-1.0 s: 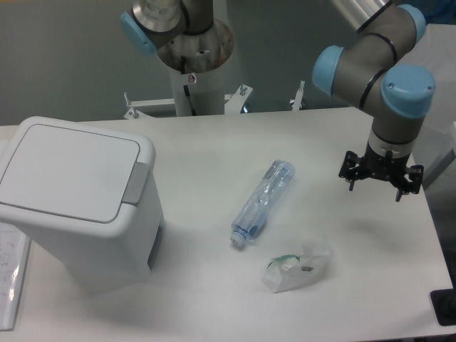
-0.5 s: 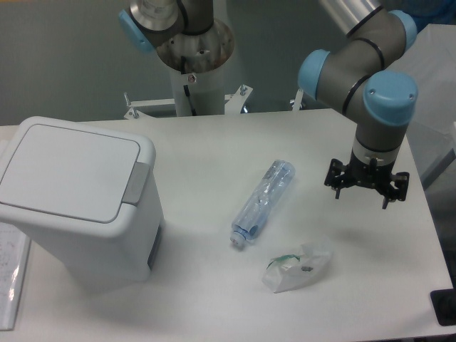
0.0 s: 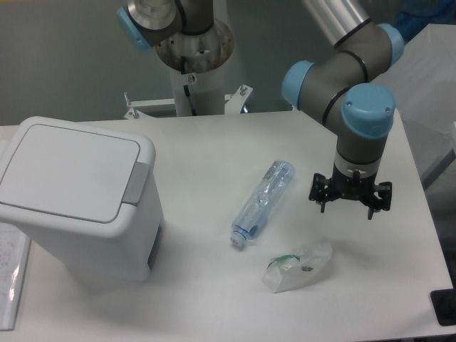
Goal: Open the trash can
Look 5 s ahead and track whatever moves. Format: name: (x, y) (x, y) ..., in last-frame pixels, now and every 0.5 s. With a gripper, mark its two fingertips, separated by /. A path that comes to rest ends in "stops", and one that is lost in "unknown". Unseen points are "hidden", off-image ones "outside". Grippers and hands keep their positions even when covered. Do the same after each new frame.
white trash can lid: (69, 172) (69, 172) (69, 172) (69, 172) (69, 172) (69, 172) (69, 172) (63, 168) (11, 137) stops
gripper: (369, 216)/(325, 210) (348, 230)/(305, 229) (308, 244)/(264, 243) (259, 243)/(208, 238) (199, 197)/(146, 184) (194, 195)/(142, 182) (196, 202)/(144, 188) (194, 204)/(143, 191) (193, 205)/(142, 191) (203, 206)/(149, 192) (302, 215)/(248, 211)

